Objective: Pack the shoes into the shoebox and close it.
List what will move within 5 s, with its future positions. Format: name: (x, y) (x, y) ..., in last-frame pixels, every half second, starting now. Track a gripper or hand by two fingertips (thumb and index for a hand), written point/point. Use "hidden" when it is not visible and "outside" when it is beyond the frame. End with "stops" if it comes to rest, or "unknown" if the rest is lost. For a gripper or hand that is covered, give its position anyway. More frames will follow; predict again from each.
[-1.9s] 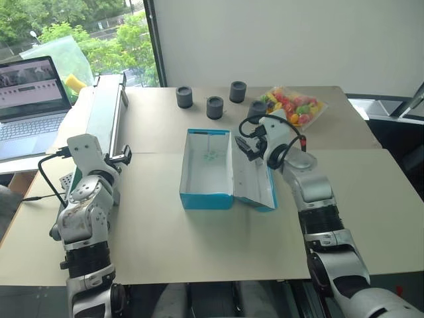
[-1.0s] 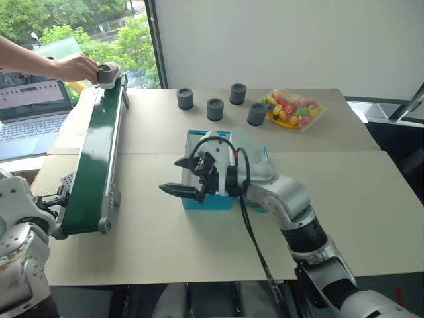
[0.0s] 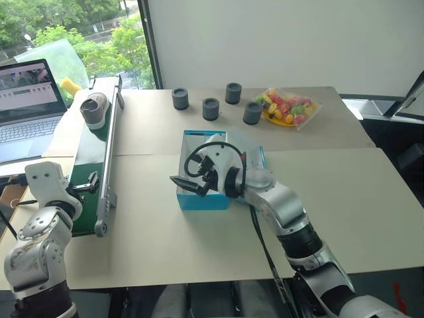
grey shoe with white sole: (95, 110) (90, 131) (85, 154) (85, 164) (86, 175) (109, 157) (137, 132) (166, 106) (153, 124) (177, 121) (188, 114)
left gripper: (55, 170)/(95, 172) (57, 175)/(96, 178) (58, 182)/(95, 185) (64, 180)/(98, 182) (69, 180)/(99, 183) (93, 164)/(121, 167) (120, 143)/(150, 147) (148, 122)/(178, 127) (133, 135)/(165, 141) (156, 134)/(186, 141) (167, 131)/(196, 139)
right gripper: (170, 178)/(189, 156) (170, 176)/(189, 155) (167, 170)/(189, 151) (169, 161)/(191, 146) (170, 158)/(192, 143) (167, 140)/(186, 136) (163, 118)/(180, 127) (160, 97)/(174, 118) (176, 103)/(190, 122) (176, 104)/(189, 123) (173, 111)/(188, 126)

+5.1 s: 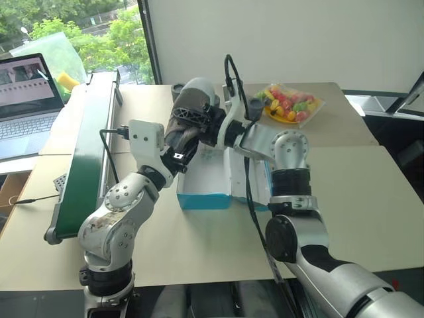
grey shoe with white sole: (189, 113) (194, 114) (207, 133) (214, 152) (210, 162) (193, 156) (191, 152) (194, 152) stops
grey shoe with white sole: hidden hidden hidden hidden hidden hidden hidden hidden (56, 62) (103, 81) (99, 97)
blue shoebox with hinged lid: (223, 170) (224, 170) (224, 170) (224, 169) (223, 167) (216, 166) stops
left gripper: (168, 131)/(197, 139) (166, 142)/(199, 150) (162, 157)/(187, 181) (162, 166)/(181, 196) (166, 167)/(184, 198) (167, 166)/(185, 197) (165, 164)/(184, 194) (74, 159)/(114, 163) (44, 166)/(89, 164) (46, 170)/(91, 169) (47, 167)/(91, 168)
right gripper: (173, 113)/(187, 127) (180, 110)/(193, 125) (195, 130)/(207, 135) (205, 150)/(217, 151) (204, 153)/(216, 155) (190, 135)/(202, 137) (195, 136)/(205, 138) (203, 171)/(213, 155) (190, 186)/(201, 165) (190, 188)/(201, 168) (192, 189)/(203, 170)
human hand: outside outside outside outside outside outside outside outside (57, 52)/(68, 53) (95, 71)/(106, 70) outside

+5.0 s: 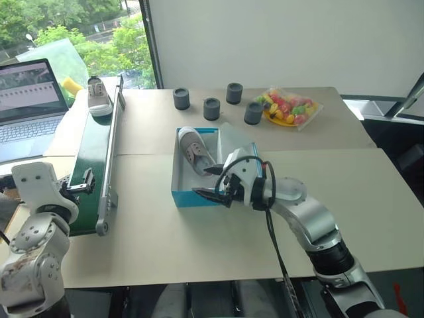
grey shoe with white sole: (99, 97) (94, 118) (89, 138) (85, 156) (83, 168) (72, 127) (180, 129) (199, 126) (197, 124) (197, 97) (194, 153)
left gripper: (47, 167)/(91, 168) (51, 171)/(93, 173) (54, 176)/(94, 179) (60, 182)/(97, 184) (64, 185)/(97, 189) (60, 154)/(93, 156) (162, 155)/(189, 159) (179, 150)/(207, 157) (178, 148)/(205, 156) (176, 162)/(207, 170) (132, 176)/(157, 201)
right gripper: (192, 189)/(203, 170) (190, 185)/(202, 165) (189, 180)/(201, 160) (189, 177)/(201, 157) (189, 175)/(202, 154) (192, 128)/(207, 127) (197, 128)/(205, 136) (195, 122)/(205, 132) (195, 125)/(204, 133) (195, 100)/(205, 110) (193, 151)/(202, 152)

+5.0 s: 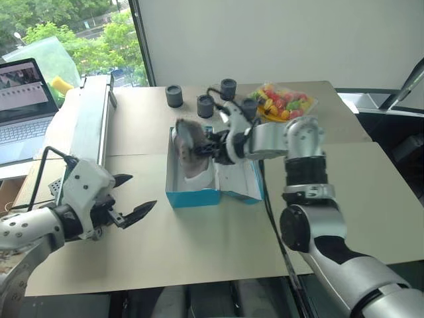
grey shoe with white sole: (190, 152) (188, 153) (186, 155) (184, 159) (179, 167) stops
grey shoe with white sole: (194, 153) (189, 160) (183, 167) (180, 174) (172, 186) (170, 187) (167, 185) (168, 185) (169, 185) stops
blue shoebox with hinged lid: (213, 166) (209, 168) (206, 171) (203, 174) (199, 180) stops
left gripper: (132, 176)/(157, 201) (139, 178)/(164, 202) (146, 180)/(170, 204) (148, 181)/(173, 204) (146, 180)/(171, 203) (146, 178)/(170, 201) (146, 178)/(168, 201) (144, 177)/(167, 201) (141, 176)/(166, 201) (141, 180)/(166, 203) (140, 182)/(166, 204)
right gripper: (193, 151)/(202, 152) (187, 157)/(197, 158) (182, 163)/(192, 165) (177, 171)/(188, 172) (168, 185)/(180, 183) (165, 182)/(177, 179) (158, 174)/(171, 172) (161, 161)/(174, 161) (167, 163)/(178, 163) (167, 166)/(177, 165) (154, 137)/(164, 137)

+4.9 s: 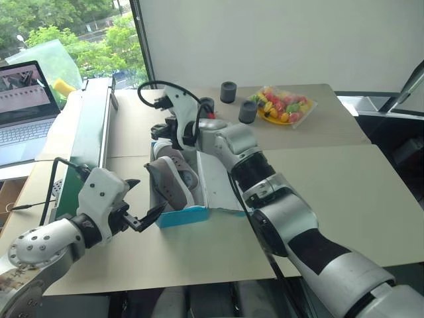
grey shoe with white sole: (176, 166) (177, 166) (179, 166) (178, 169) (176, 173) (175, 174) (175, 174) (180, 172) (181, 171) (181, 173) (184, 174)
grey shoe with white sole: (171, 184) (171, 185) (172, 186) (171, 190) (168, 195) (168, 195) (169, 195) (176, 193) stops
blue shoebox with hinged lid: (197, 180) (198, 180) (200, 181) (200, 184) (198, 188) (197, 189) (197, 189) (201, 187) (203, 186) (204, 188) (207, 189)
left gripper: (140, 181)/(166, 203) (137, 185)/(163, 207) (132, 191)/(161, 212) (131, 188)/(161, 209) (135, 181)/(163, 203) (139, 175)/(166, 197) (140, 175)/(167, 197) (136, 178)/(165, 201) (132, 179)/(162, 201) (136, 177)/(165, 200) (140, 178)/(167, 201)
right gripper: (151, 131)/(161, 132) (168, 161)/(177, 159) (176, 177)/(184, 174) (177, 185)/(186, 182) (175, 187)/(186, 184) (169, 166)/(179, 167) (148, 176)/(161, 176) (166, 190)/(176, 187) (170, 194)/(180, 191) (160, 191)/(170, 188) (191, 152)/(199, 148)

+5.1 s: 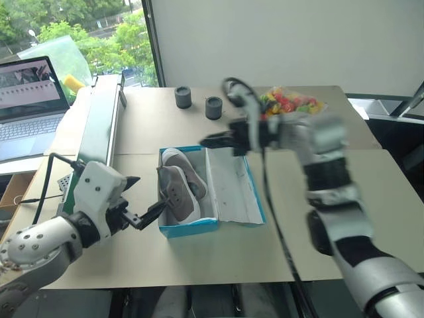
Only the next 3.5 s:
grey shoe with white sole: (185, 174) (182, 174) (182, 172) (184, 168) (181, 166) hidden hidden hidden
grey shoe with white sole: (179, 194) (176, 194) (178, 193) (187, 188) (188, 185) hidden hidden hidden
blue shoebox with hinged lid: (208, 189) (205, 188) (205, 186) (211, 174) (197, 166) (190, 178) (193, 178) (196, 178)
left gripper: (140, 178)/(168, 201) (127, 203)/(150, 231) (131, 193)/(153, 222) (140, 186)/(160, 215) (136, 187)/(158, 214) (127, 193)/(153, 219) (125, 195)/(153, 219) (125, 191)/(154, 215)
right gripper: (199, 142)/(207, 138) (244, 248)/(252, 239) (235, 231)/(241, 220) (261, 184)/(267, 179) (226, 152)/(233, 146) (177, 162)/(187, 159) (152, 172)/(162, 172) (157, 174)/(167, 176)

